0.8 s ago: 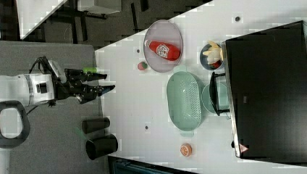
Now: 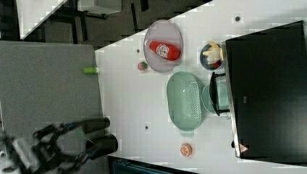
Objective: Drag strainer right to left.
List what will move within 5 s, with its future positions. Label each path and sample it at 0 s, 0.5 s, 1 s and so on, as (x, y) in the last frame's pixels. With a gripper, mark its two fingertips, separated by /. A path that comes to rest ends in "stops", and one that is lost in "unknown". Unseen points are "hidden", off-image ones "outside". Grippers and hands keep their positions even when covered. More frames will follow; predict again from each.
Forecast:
green oval strainer: (184, 101) (184, 101) (184, 101) (183, 101) (180, 102) (173, 103) (165, 103) (158, 103) (150, 103) (144, 103) (138, 103)
black robot gripper: (83, 123)/(95, 149) (149, 110)/(157, 131) (172, 96)/(178, 115) (175, 92)/(180, 111) (177, 95)/(180, 114) (172, 97)/(174, 115) (163, 97)/(165, 114) (156, 97)/(158, 114) (149, 97)/(151, 114) (142, 95)/(143, 112) (136, 95)/(137, 111)

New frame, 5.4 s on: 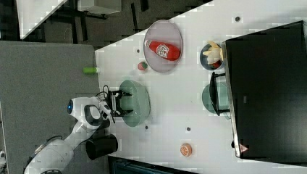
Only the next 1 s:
black robot gripper: (132, 95)/(133, 111) (129, 99)/(130, 115) (126, 103)/(127, 119)

